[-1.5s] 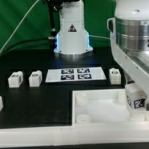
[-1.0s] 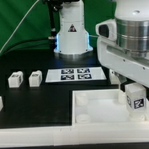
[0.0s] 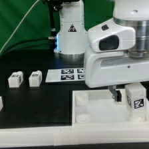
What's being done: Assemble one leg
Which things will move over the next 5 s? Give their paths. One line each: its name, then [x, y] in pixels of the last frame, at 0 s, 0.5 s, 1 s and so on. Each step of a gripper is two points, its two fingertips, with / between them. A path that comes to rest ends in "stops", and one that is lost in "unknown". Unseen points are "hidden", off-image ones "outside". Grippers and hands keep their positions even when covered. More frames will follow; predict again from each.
gripper: [121, 100]/outside [129, 99]/[146, 97] [130, 98]/[145, 97] [129, 96]/[144, 100] [132, 95]/[142, 101] [136, 94]/[142, 103] [130, 91]/outside [121, 95]/outside [120, 99]/outside [124, 98]/outside [131, 98]/[147, 98]

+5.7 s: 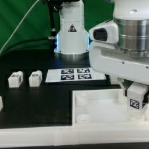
gripper: [131, 97]/[146, 100] [134, 95]/[142, 102] [137, 94]/[141, 104] [130, 91]/outside [122, 95]/outside [118, 100]/outside [127, 99]/[142, 99] [128, 99]/[143, 99] [130, 97]/[142, 102] [132, 95]/[138, 103] [131, 92]/[142, 107]

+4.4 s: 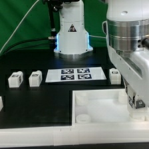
gripper: [132, 95]/[138, 103] [131, 93]/[140, 106] [125, 93]/outside [121, 96]/outside [120, 100]/outside [123, 99]/[145, 96] [127, 99]/[142, 97] [130, 96]/[144, 99] [135, 94]/[145, 101] [131, 91]/outside [123, 94]/outside

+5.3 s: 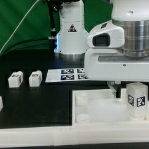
gripper: [121, 97]/outside [122, 100]/outside [121, 100]/outside [129, 99]/[143, 97] [129, 98]/[144, 98] [133, 96]/[146, 100] [134, 94]/[147, 104] [130, 91]/outside [125, 95]/outside [120, 99]/outside [120, 100]/outside

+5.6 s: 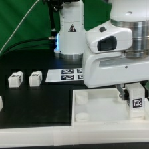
gripper: [128, 99]/[142, 96] [128, 97]/[143, 98] [132, 95]/[144, 100] [135, 94]/[144, 101] [127, 92]/outside [123, 95]/outside [119, 100]/outside [120, 101]/[143, 96] [125, 100]/[138, 97] [125, 99]/[139, 99] [130, 97]/[142, 101]

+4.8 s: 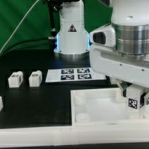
gripper: [127, 98]/[142, 100] [133, 95]/[142, 102] [130, 92]/[147, 106] [125, 93]/outside [120, 99]/outside [120, 100]/[148, 96] [127, 99]/[141, 97] [128, 98]/[142, 98] [133, 96]/[145, 101] [135, 94]/[146, 103] [130, 92]/outside

